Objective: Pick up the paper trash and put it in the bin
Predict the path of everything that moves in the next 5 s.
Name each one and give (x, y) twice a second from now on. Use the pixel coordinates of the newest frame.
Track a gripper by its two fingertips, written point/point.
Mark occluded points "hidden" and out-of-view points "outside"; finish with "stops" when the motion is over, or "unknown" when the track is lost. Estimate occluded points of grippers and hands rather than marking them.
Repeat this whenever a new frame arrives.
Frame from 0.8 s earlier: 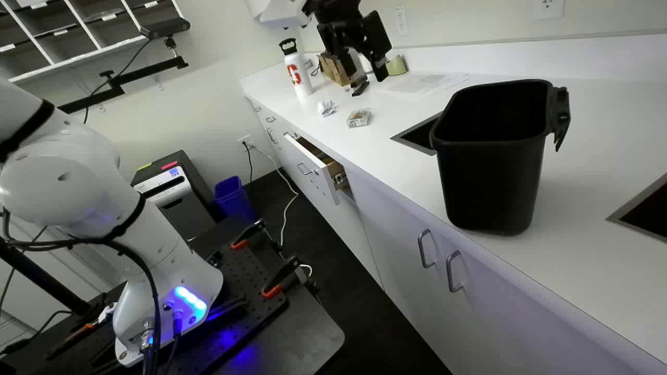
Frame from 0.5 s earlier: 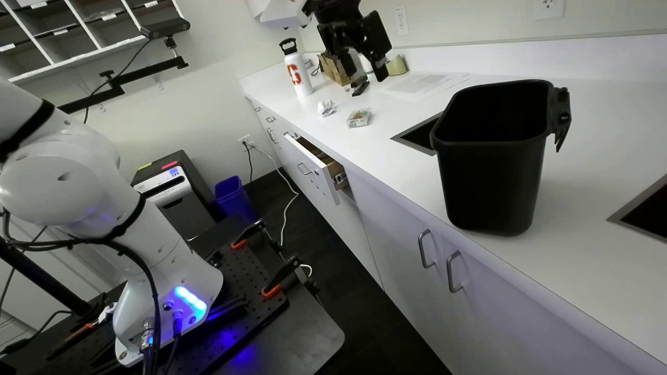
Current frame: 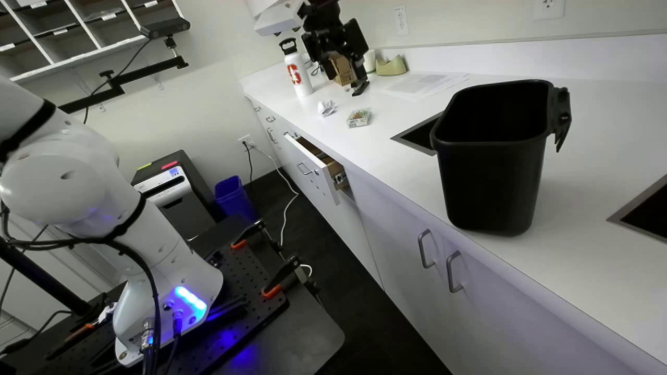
crumpled white paper: (326, 107) (326, 107) (326, 107) (326, 107) (327, 107) (328, 107) (330, 106) (335, 86) (340, 63) (354, 40) (369, 20)
gripper: (363, 77)/(336, 78) (334, 84)/(309, 90) (332, 90)/(309, 99) (333, 90)/(311, 98) (329, 91)/(308, 98) (332, 99)/(312, 104) (334, 106)/(326, 108) (331, 104)/(329, 104) (336, 67)/(335, 68) (365, 40)/(364, 41) (365, 33)/(364, 34)

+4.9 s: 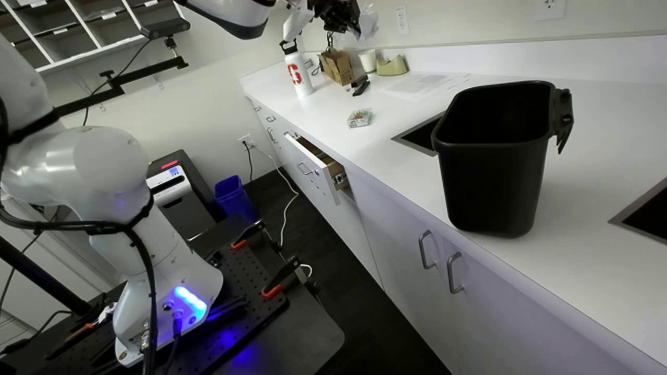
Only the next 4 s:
crumpled white paper: (365, 23) (379, 11) (393, 0) (426, 0) (440, 8) (465, 44) (471, 82) (474, 120) (478, 158)
gripper: (365, 32)/(364, 33) (380, 28)/(379, 28) outside (430, 4)/(430, 4) (439, 18)/(439, 18) (458, 61)/(457, 60) (464, 83)/(462, 78) (472, 82)/(463, 68) (473, 82)/(462, 66)

